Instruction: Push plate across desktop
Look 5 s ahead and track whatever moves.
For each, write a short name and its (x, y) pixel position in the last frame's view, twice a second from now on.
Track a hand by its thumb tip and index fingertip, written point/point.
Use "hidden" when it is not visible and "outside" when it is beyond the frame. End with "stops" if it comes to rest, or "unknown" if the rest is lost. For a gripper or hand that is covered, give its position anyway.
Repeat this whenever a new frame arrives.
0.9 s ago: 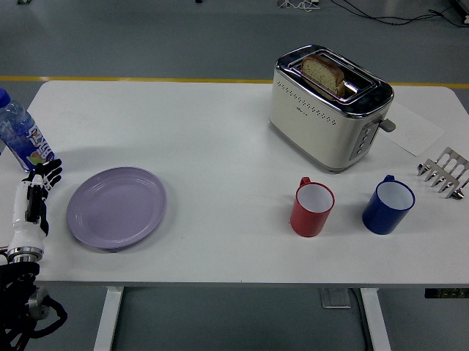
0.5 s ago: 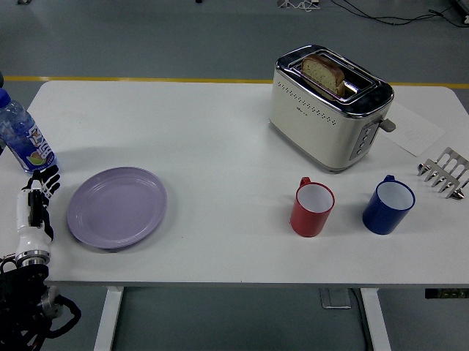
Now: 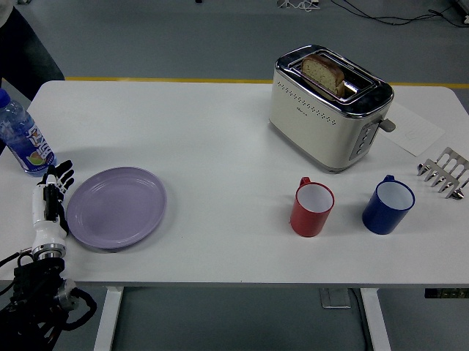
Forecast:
purple plate: (116, 208) (128, 204) (142, 200) (158, 197) (174, 197) (193, 200) (207, 203) (218, 207) (222, 208) stops
black and white robot hand: (51, 167)/(70, 162) (65, 164)/(85, 160) (84, 162)/(102, 159) (104, 161)/(123, 158) (122, 161)/(141, 159) (144, 160)/(163, 159) (161, 161)/(180, 160) (176, 161)/(194, 162) (174, 158)/(192, 158) (113, 140)/(132, 138) (22, 127)/(45, 119)

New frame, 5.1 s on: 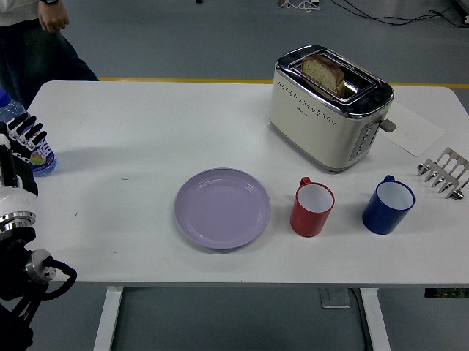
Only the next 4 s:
black and white robot hand: (2, 124)/(26, 115) (0, 140)/(8, 132) (2, 150)/(29, 146) (5, 153)/(32, 148) (10, 156)/(37, 151) (11, 159)/(38, 153) stops

